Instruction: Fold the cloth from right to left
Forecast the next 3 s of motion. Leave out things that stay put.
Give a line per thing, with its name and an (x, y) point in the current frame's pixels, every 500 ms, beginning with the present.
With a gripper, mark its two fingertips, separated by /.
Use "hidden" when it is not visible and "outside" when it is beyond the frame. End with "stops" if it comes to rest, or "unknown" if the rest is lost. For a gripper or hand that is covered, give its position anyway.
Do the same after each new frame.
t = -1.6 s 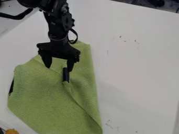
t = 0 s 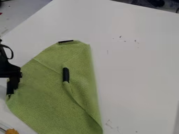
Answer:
green cloth: (58, 94) (58, 94) (58, 93) (60, 92) (65, 91) (70, 90) (73, 90)
black robot gripper: (0, 88)/(15, 89) (6, 85)/(17, 85) (11, 81)/(18, 82) (19, 78)/(23, 78) (33, 75)/(41, 77) (46, 73)/(60, 75) (55, 71)/(71, 74)

